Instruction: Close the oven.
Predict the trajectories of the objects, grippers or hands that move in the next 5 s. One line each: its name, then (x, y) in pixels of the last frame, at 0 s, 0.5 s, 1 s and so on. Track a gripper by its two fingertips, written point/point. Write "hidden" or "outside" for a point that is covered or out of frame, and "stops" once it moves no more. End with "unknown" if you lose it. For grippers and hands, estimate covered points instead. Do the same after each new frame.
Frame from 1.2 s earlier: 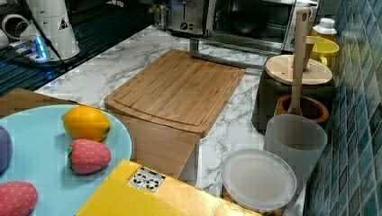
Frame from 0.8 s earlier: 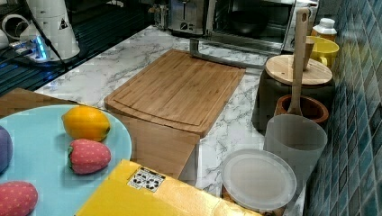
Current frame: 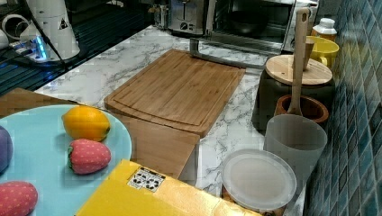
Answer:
toaster oven glass door: (238, 53) (238, 53) (238, 53) (238, 53) (238, 53) (238, 53) (238, 53) (238, 53) (238, 53) (238, 42) (239, 32)
robot gripper: outside outside (221, 47)/(225, 48) (213, 63)/(217, 64) (215, 61)/(220, 63) (220, 56)/(225, 58) (223, 53)/(228, 54) (222, 52)/(227, 54) (221, 52)/(226, 54) (227, 41)/(232, 43) (233, 30)/(238, 32)

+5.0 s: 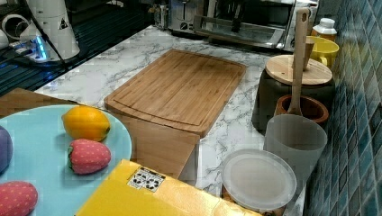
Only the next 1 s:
toaster oven glass door: (239, 32) (244, 26) (248, 23)

